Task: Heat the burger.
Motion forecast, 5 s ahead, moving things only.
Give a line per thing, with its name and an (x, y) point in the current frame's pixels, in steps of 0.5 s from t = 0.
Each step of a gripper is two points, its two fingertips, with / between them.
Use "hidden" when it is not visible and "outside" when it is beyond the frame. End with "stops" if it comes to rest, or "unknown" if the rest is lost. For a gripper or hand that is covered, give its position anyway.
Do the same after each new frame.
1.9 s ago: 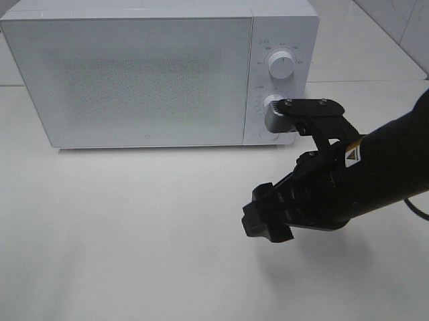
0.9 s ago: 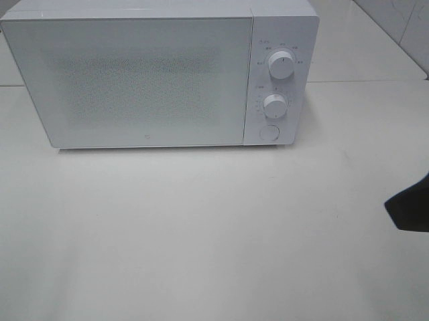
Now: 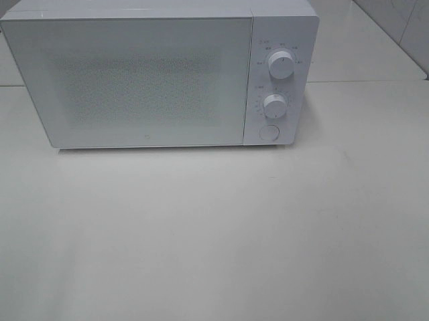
black robot gripper: outside outside outside outside outside outside (350, 75)/(375, 64) (336, 105)/(359, 107) (308, 123)/(324, 129) (270, 133)/(282, 139) (275, 134)/(283, 138)

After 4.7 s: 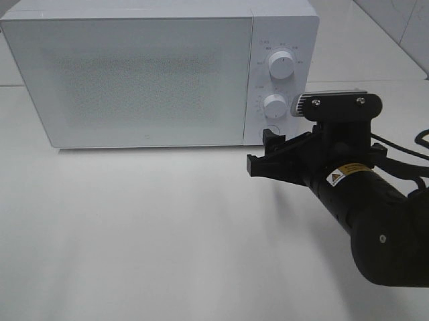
white microwave door: (137, 82) (137, 82) (137, 82) (137, 82) (137, 82) (137, 82) (137, 82) (137, 82) (132, 88) (102, 119) (77, 145)
black robot gripper: (266, 132)/(278, 138) (282, 136)/(286, 138) (282, 142)/(284, 146) (278, 151)/(280, 156) (272, 139)/(274, 144) (268, 132)/(270, 137) (266, 129)/(267, 133) stops

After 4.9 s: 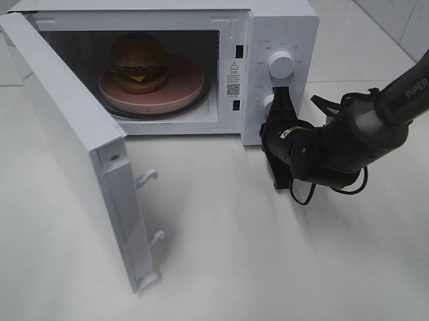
white microwave door: (79, 144) (66, 150) (56, 155) stops
black robot gripper: (266, 128)/(267, 133) (264, 132)/(265, 137) (261, 137)/(263, 141) (259, 142)/(262, 146) (265, 146)/(271, 150) (272, 144)/(277, 155) (278, 140)/(283, 161) (285, 137)/(290, 167) (247, 122)/(252, 153) (209, 107)/(214, 138) (186, 103)/(192, 134)

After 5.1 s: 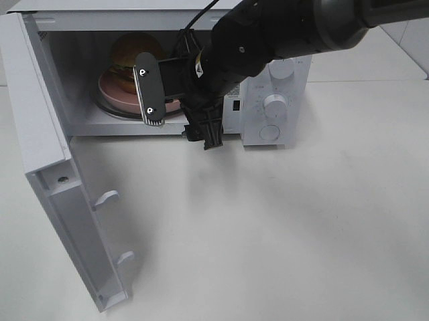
pink plate: (151, 85) (151, 85) (151, 85) (151, 85) (153, 86) (158, 88) (156, 92) (157, 97) (158, 107) (160, 110) (174, 117)
burger: (138, 64) (138, 64) (138, 64) (138, 64) (139, 64) (144, 66) (140, 69) (140, 76) (139, 86) (140, 88) (153, 93)
black robot gripper: (182, 102)/(188, 133) (169, 100)/(174, 132) (162, 99)/(166, 131) (160, 101)/(163, 129) (160, 105)/(162, 116) (165, 108)/(166, 118) (166, 112)/(168, 120) (171, 118)/(173, 127) (178, 128)/(180, 136) (189, 133)/(192, 142) (209, 141)/(212, 150)

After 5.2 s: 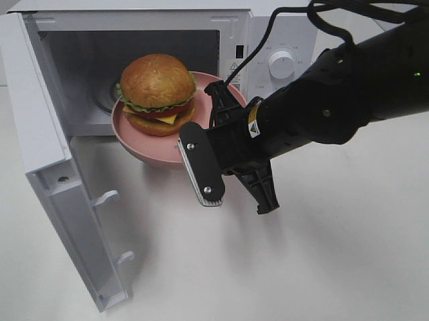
pink plate: (179, 120) (209, 131) (239, 145) (280, 156) (333, 146) (387, 142) (423, 139) (428, 164) hidden hidden hidden
burger: (158, 95) (186, 103) (215, 113) (255, 122) (312, 107) (378, 101) (425, 100) hidden hidden hidden hidden
black robot gripper: (216, 144)/(219, 152) (249, 156)/(252, 165) (286, 172)/(289, 180) (333, 184)/(335, 193) (383, 173)/(385, 181) (417, 167)/(419, 177) outside outside outside (424, 205)/(420, 214) (425, 218)/(420, 227)

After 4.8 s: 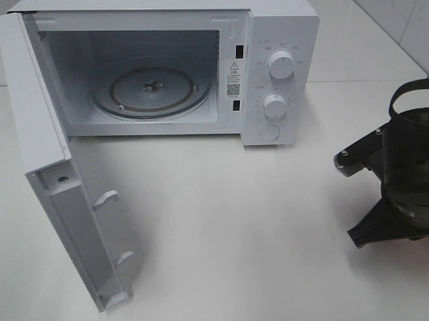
black robot gripper: (425, 213)/(421, 221) (425, 229)/(419, 237) (426, 231)/(408, 253) (422, 204)/(395, 219) outside outside outside outside outside outside outside

